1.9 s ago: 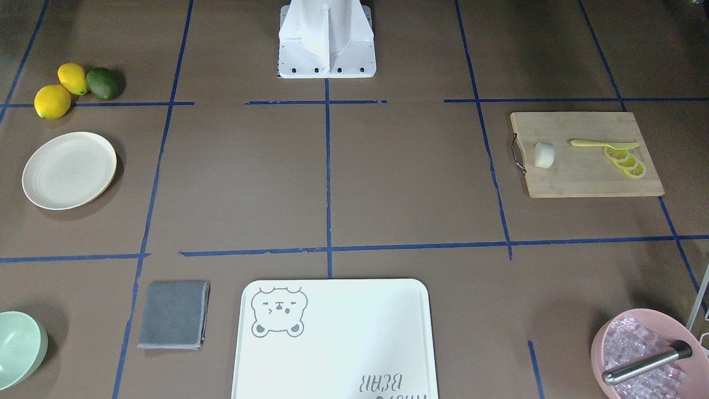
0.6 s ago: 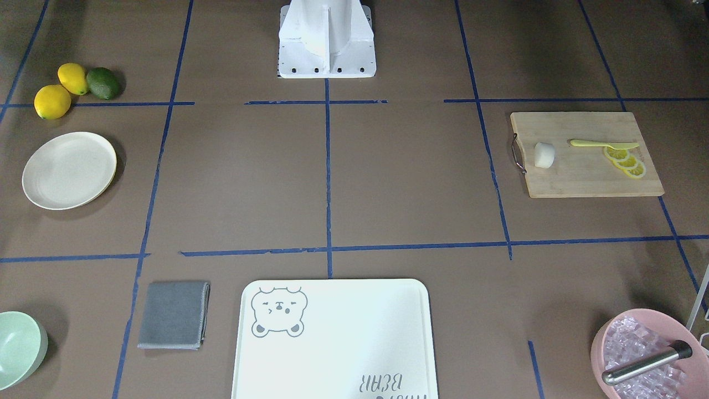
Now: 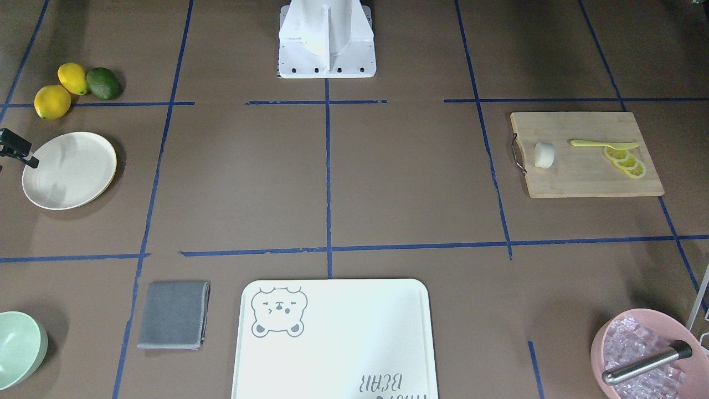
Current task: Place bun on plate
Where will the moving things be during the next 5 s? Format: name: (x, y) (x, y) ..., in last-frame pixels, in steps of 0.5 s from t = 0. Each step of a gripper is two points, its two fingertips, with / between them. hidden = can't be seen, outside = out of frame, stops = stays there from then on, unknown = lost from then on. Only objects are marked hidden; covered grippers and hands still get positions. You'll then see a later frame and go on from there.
round white plate: (70, 171) (80, 170) (90, 169) (100, 168) (189, 171) (282, 175) (335, 177) stops
robot's right gripper: (38, 166)/(4, 173) (48, 167)/(19, 172) (46, 169)/(36, 171) (58, 172)/(56, 173) (151, 183)/(149, 184) (273, 176)/(271, 176) (301, 167)/(293, 167) (299, 171)/(269, 170) (225, 187)/(181, 188) (59, 192)/(5, 203) outside

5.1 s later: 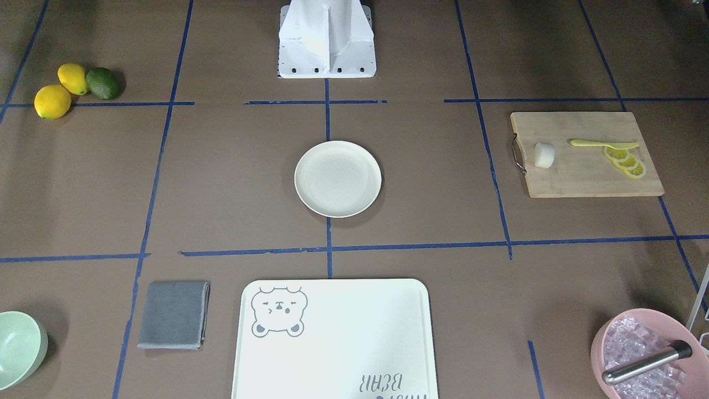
small white bun: (544, 155) (544, 155) (544, 155) (544, 155) (544, 155) (543, 156) (530, 156) (501, 156) (448, 163) (389, 172) (330, 181)
robot's left gripper: outside outside outside/(683, 148) (624, 165)/(588, 155) (566, 163)/(532, 155) (553, 162)/(530, 157) (541, 157)/(530, 155) (492, 161)/(480, 159) (387, 169)/(375, 169) (339, 169)/(326, 170) (342, 179)/(321, 181)

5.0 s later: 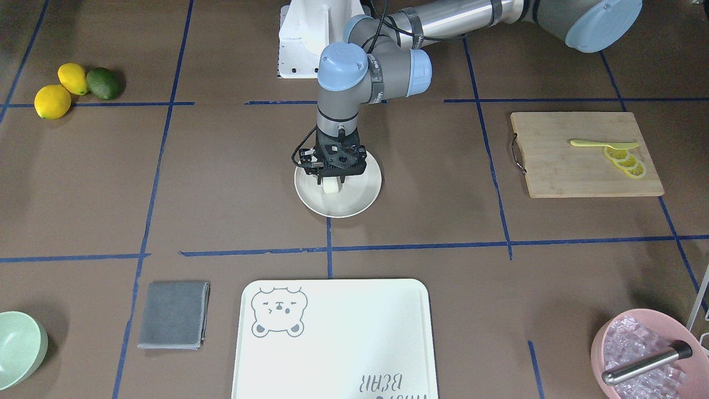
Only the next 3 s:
robot's left gripper: (342, 179)/(321, 181) (374, 174)/(335, 174) (496, 152)/(453, 145) (661, 144)/(614, 131) outside outside outside

